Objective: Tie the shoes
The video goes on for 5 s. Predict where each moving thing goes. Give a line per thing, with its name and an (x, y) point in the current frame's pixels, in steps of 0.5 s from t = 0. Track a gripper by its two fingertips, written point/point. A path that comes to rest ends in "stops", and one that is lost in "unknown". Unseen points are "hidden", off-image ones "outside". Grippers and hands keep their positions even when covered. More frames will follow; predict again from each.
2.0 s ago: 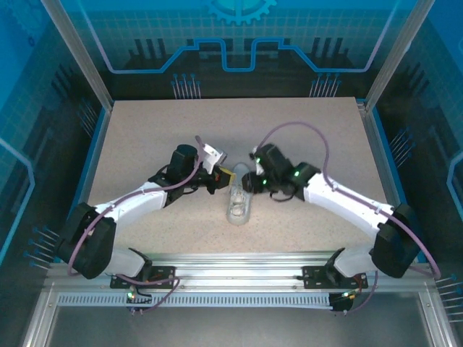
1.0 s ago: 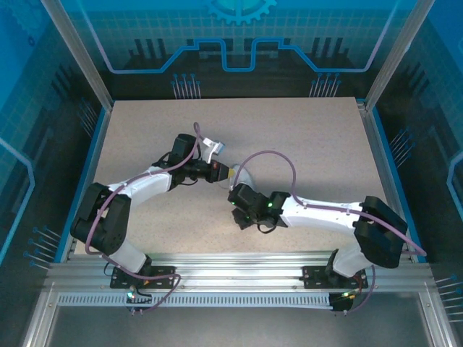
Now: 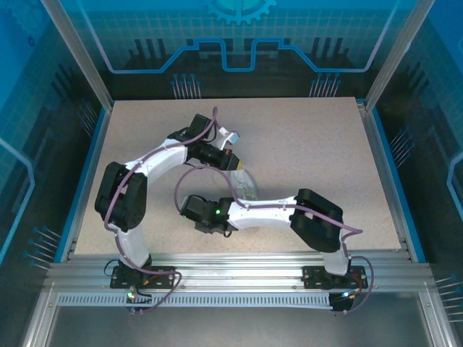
grey sneaker: (247, 196) (247, 196) (246, 196) (246, 195) (245, 194) (245, 194) (245, 194) (245, 194) (245, 194) (244, 193) (240, 188)
robot's left gripper: (241, 167)/(241, 167) (249, 166)/(249, 166) (249, 163)/(249, 163) (251, 161)/(251, 161) (252, 160)/(252, 160) (254, 163)/(254, 163) (254, 166)/(254, 166) (248, 160)/(248, 160) (242, 165)/(242, 165) (241, 162)/(241, 162) (256, 168)/(256, 168)
robot's right gripper: (205, 218)/(209, 210) (208, 201)/(213, 190) (208, 199)/(216, 188) (209, 193)/(218, 183) (208, 192)/(216, 185) (213, 193)/(213, 193) (219, 199)/(219, 199) (214, 190)/(214, 190) (224, 181)/(224, 181) (242, 179)/(242, 179) (255, 180)/(255, 180)

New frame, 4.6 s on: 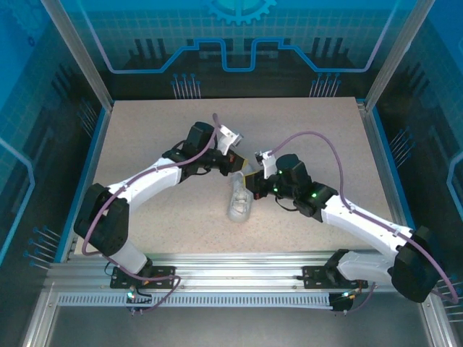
white shoelace: (240, 187) (236, 187) (231, 189) (226, 191) (224, 192) (225, 191) (225, 191) (225, 191) (226, 192) (232, 190) (231, 190)
robot's left gripper: (245, 162)/(245, 162) (254, 168)/(254, 168) (236, 165)/(236, 165) (232, 161)/(232, 161) (230, 169)/(230, 169) (224, 180)/(224, 180) (225, 182)/(225, 182) (221, 176)/(221, 176) (220, 195)/(220, 195) (233, 202)/(233, 202) (226, 181)/(226, 181)
robot's right gripper: (244, 178)/(244, 178) (256, 180)/(256, 180) (239, 187)/(239, 187) (211, 195)/(214, 192) (240, 187)/(250, 185) (250, 187)/(257, 189) (247, 183)/(253, 185) (248, 183)/(252, 183) (244, 181)/(254, 183) (241, 171)/(249, 172) (244, 161)/(253, 161)

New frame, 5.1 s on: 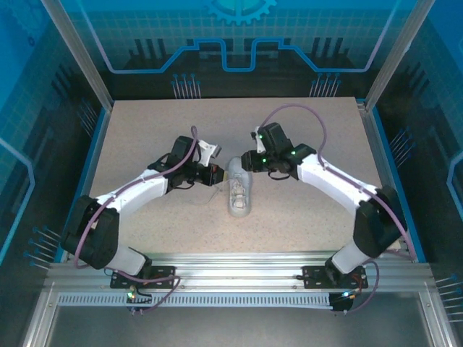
white shoelace: (231, 189) (229, 188) (229, 186) (228, 186) (228, 186) (227, 186) (225, 187) (225, 186) (234, 185) (238, 189) (241, 190)
robot's left gripper: (225, 175)/(225, 175) (229, 167)/(229, 167) (229, 164)/(229, 164) (227, 165)/(227, 165) (227, 166)/(227, 166) (227, 165)/(227, 165) (228, 162)/(228, 162) (227, 162)/(227, 162) (237, 166)/(237, 166) (241, 173)/(241, 173) (241, 174)/(241, 174)
robot's right gripper: (244, 163)/(253, 162) (220, 203)/(225, 200) (194, 204)/(201, 198) (195, 205)/(203, 197) (195, 205)/(201, 198) (199, 205)/(199, 205) (203, 206)/(203, 206) (209, 195)/(209, 195) (236, 183)/(236, 183) (249, 199)/(249, 199) (252, 193)/(259, 188)

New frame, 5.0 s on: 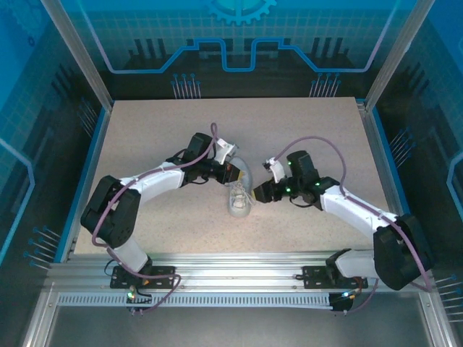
robot's right gripper: (253, 193)/(260, 188) (251, 184)/(256, 182) (246, 192)/(251, 190) (247, 196)/(247, 196) (250, 187)/(250, 187) (244, 185)/(244, 185) (240, 182)/(242, 182) (240, 182)/(244, 184) (245, 183)/(249, 185) (242, 184)/(245, 186) (242, 181)/(242, 181)

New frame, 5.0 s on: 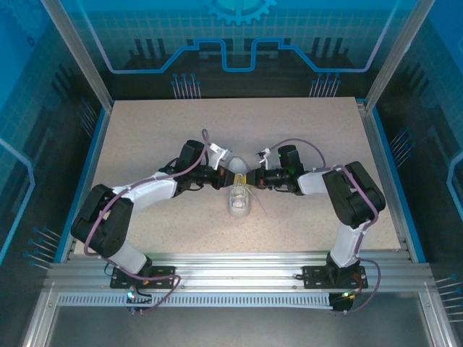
robot's right gripper: (242, 181)/(242, 181) (244, 183)/(245, 183) (243, 183)/(245, 184) (241, 188)/(243, 188) (242, 186)/(244, 186) (241, 183)/(243, 183) (243, 186)/(246, 186) (247, 190)/(248, 190) (248, 190)/(250, 189) (247, 196)/(250, 194) (247, 194)/(247, 194)

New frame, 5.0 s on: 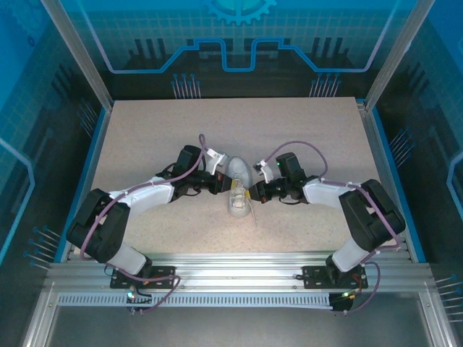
robot's right gripper: (247, 194)/(247, 194) (246, 185)/(246, 185) (240, 179)/(240, 179) (240, 181)/(241, 182) (238, 185)/(243, 185) (238, 185)/(243, 185) (244, 186)/(248, 186) (244, 182)/(248, 184) (240, 182)/(244, 184) (240, 184)/(243, 185) (240, 187)/(242, 187)

